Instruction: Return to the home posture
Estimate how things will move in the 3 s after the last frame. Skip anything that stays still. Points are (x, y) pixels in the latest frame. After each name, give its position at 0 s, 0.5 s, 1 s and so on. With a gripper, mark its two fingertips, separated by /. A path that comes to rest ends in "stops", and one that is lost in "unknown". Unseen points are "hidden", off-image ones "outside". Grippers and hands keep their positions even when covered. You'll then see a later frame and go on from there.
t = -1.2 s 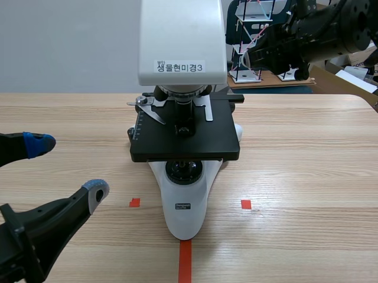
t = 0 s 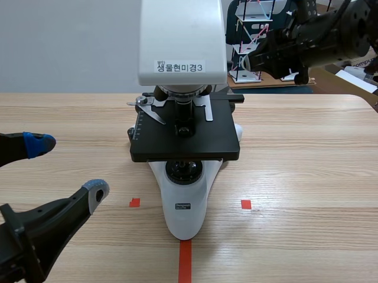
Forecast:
robot's right gripper: (251, 58)/(251, 58) (266, 57)/(291, 51) (306, 88)/(356, 60) (316, 156)/(365, 111) (316, 152)/(367, 108) stops

